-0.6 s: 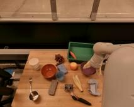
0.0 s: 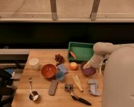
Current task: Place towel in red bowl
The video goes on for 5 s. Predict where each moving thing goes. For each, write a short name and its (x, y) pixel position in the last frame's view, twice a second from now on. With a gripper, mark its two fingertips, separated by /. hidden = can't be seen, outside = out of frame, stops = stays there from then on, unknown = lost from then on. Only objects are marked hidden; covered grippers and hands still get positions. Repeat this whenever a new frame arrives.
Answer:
grey-blue towel: (94, 87) (94, 87) (94, 87) (94, 87) (94, 87) (94, 87) (94, 87) (94, 88) (96, 88) (97, 83) (89, 75)
robot's right gripper: (86, 68)/(100, 75) (86, 68)/(100, 75) (86, 68)/(100, 75) (86, 68)/(100, 75) (87, 70)/(101, 77) (87, 77)/(102, 83) (89, 82)/(103, 89) (91, 85)/(102, 92) (95, 88)/(98, 90) (99, 81)/(100, 82) (91, 73)/(92, 73)

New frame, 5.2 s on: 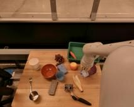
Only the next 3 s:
grey-blue towel: (85, 73) (75, 71) (75, 71) (65, 70) (55, 70) (48, 73) hidden
robot's right gripper: (85, 70)/(86, 71) (75, 68)/(76, 69) (75, 68)/(76, 69) (71, 68)/(71, 68) (56, 67)/(57, 67) (45, 72)/(48, 71) (43, 70)/(54, 67)

